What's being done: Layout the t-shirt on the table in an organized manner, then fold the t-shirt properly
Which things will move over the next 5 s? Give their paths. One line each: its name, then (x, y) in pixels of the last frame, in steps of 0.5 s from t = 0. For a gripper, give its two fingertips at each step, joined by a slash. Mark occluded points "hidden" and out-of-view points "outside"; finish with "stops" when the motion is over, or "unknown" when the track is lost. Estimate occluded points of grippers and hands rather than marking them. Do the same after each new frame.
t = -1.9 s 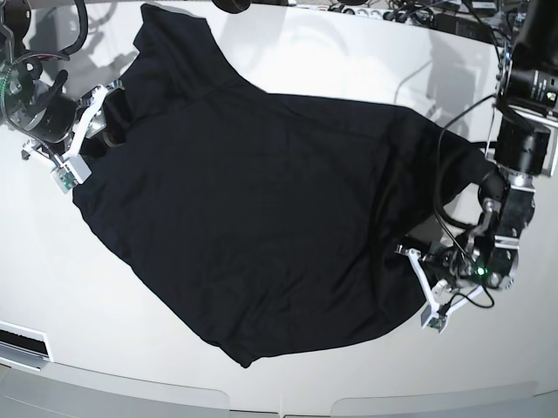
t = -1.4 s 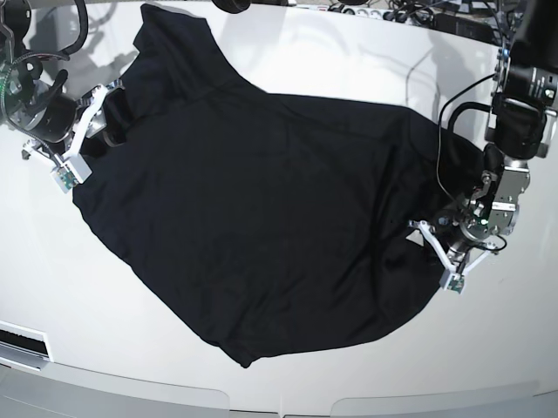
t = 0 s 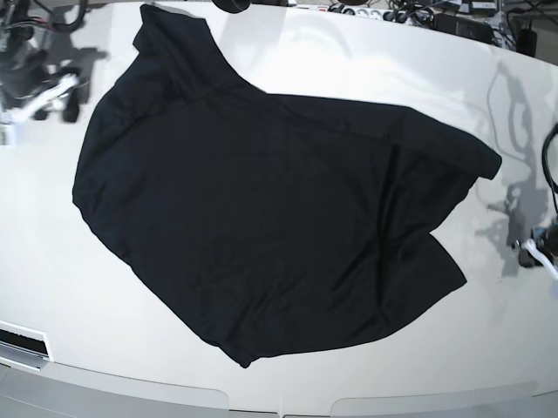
black t-shirt: (266, 202) (266, 202) (265, 201) (263, 200) (263, 200) (263, 200) (263, 200) (263, 200) (265, 197) (268, 196) (271, 177)
robot's left gripper: (529, 264)/(529, 264) (524, 238)/(523, 238) (518, 227)/(518, 227) (537, 162)/(537, 162) (525, 149)/(516, 157) (493, 153)/(484, 156) (493, 159)/(493, 160) (488, 159)/(488, 159) (477, 125)/(476, 124) (510, 139)/(509, 138) (505, 96)/(504, 95)
robot's right gripper: (82, 123)/(54, 122) (125, 100)/(108, 96) (118, 97)/(117, 97) (108, 98)/(107, 98) (108, 98)/(107, 98) (108, 98)/(107, 98) (108, 98)/(107, 98) (108, 98)/(107, 98) (108, 98)/(107, 98) (105, 97)/(104, 97) (92, 88)/(91, 88)

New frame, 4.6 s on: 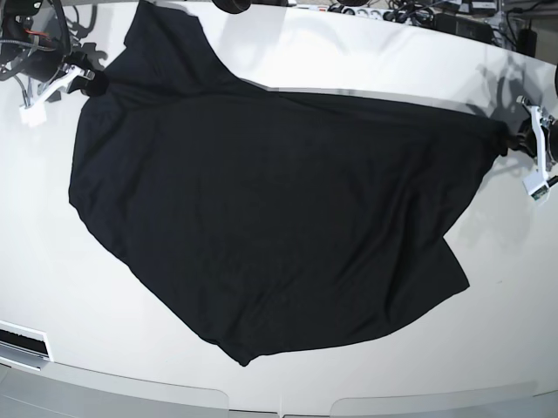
black t-shirt: (269, 196) (271, 172) (276, 135) (274, 134) (281, 118) stops
robot's left gripper: (513, 146)/(512, 145) (502, 85)/(501, 84) (508, 56)/(507, 55) (498, 51)/(497, 50) (517, 15)/(516, 13) (516, 57)/(500, 37) (513, 190)/(513, 190) (487, 176)/(487, 175) (499, 216)/(498, 215) (492, 205)/(492, 205) (478, 218)/(478, 217)
robot's right gripper: (105, 95)/(104, 95) (91, 79)/(90, 79) (90, 40)/(89, 40) (87, 38)/(86, 38) (90, 12)/(89, 12) (108, 27)/(94, 30) (103, 49)/(102, 50) (100, 83)/(99, 84) (100, 91)/(99, 92) stops

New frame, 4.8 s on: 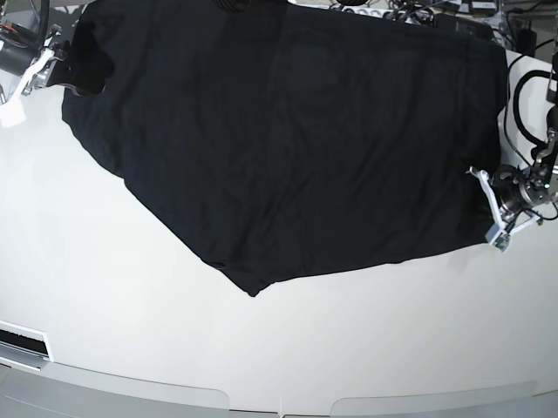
black t-shirt: (282, 116) (282, 116) (282, 116) (282, 116) (282, 116) (282, 116) (284, 115) (290, 113) (296, 112) stops
robot's left gripper: (476, 209)/(475, 208) (498, 239)/(498, 239) (504, 276)/(504, 276) (497, 263)/(497, 263) (496, 259)/(495, 259) (495, 260)/(495, 260) (495, 261)/(495, 261) (491, 262)/(491, 262) (469, 260)/(469, 260) stops
robot's right gripper: (100, 93)/(99, 93) (99, 100)/(98, 100) (95, 194)/(94, 194) (143, 216)/(118, 225) (166, 229)/(149, 227) (173, 223)/(154, 223) (173, 214)/(155, 213) (167, 223)/(165, 223) (184, 187)/(182, 189) (276, 80)/(265, 101) (238, 164)/(206, 191)

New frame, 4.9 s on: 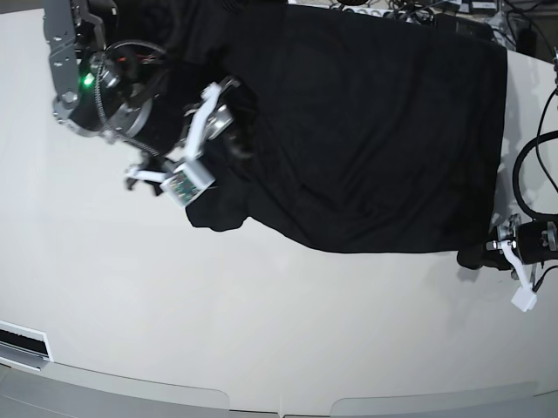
black t-shirt: (299, 111) (299, 111) (299, 111) (299, 111) (299, 111) (297, 113) (295, 117) (292, 120) (288, 125) (273, 134) (268, 138)
robot's right gripper: (259, 148)/(229, 179) (229, 212)/(203, 224) (228, 213)/(213, 209) (217, 245)/(216, 245) (208, 205)/(185, 205) (206, 207)/(204, 208) (194, 257)/(191, 258) (198, 282)/(195, 283) (221, 295)/(219, 298) (195, 345)/(193, 347) (210, 351)/(208, 354)

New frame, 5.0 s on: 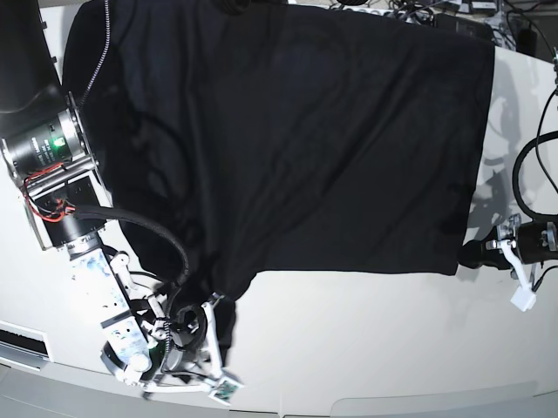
robot's left gripper: (468, 260)/(468, 260) (468, 260)/(468, 260) (482, 260)/(482, 260) (461, 258)/(460, 258) (461, 259)/(461, 259) (462, 261)/(461, 261) (463, 260)/(463, 260) (482, 263)/(481, 263) (442, 245)/(442, 245) (487, 240)/(467, 243) (474, 242)/(473, 242)
robot's right gripper: (210, 351)/(208, 354) (134, 377)/(106, 387) (130, 280)/(103, 279) (113, 214)/(90, 209) (145, 214)/(125, 211) (161, 215)/(146, 212) (144, 225)/(142, 225) (116, 244)/(114, 245) (118, 243)/(116, 243) (118, 235)/(117, 235) (120, 235)/(118, 235)

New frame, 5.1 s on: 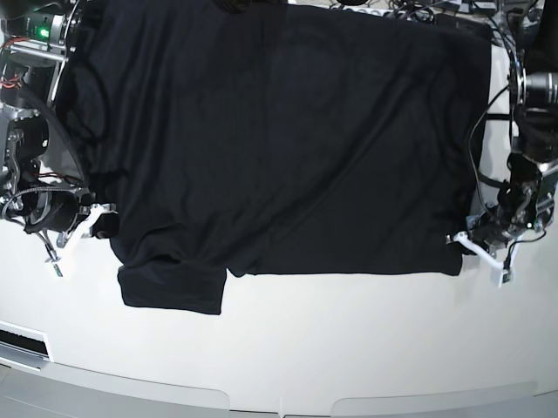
black t-shirt: (266, 138) (259, 143) (256, 145) (255, 145) (255, 145) (255, 145) (255, 145) (261, 160) (267, 174) stops
robot's left gripper: (473, 249)/(472, 249) (487, 297)/(486, 297) (475, 310)/(474, 310) (449, 235)/(449, 235) (463, 255)/(462, 255) (486, 269)/(476, 271) (482, 228)/(462, 234) (455, 243)/(455, 243) (482, 307)/(481, 308) (473, 318)/(467, 319) (484, 302)/(465, 304)
robot's right gripper: (120, 237)/(118, 237) (107, 272)/(105, 273) (98, 276)/(97, 276) (99, 274)/(97, 274) (100, 274)/(98, 274) (100, 274)/(98, 274) (101, 274)/(99, 274) (102, 273)/(100, 273) (97, 294)/(95, 294) (94, 311)/(92, 311) (97, 298)/(71, 296)

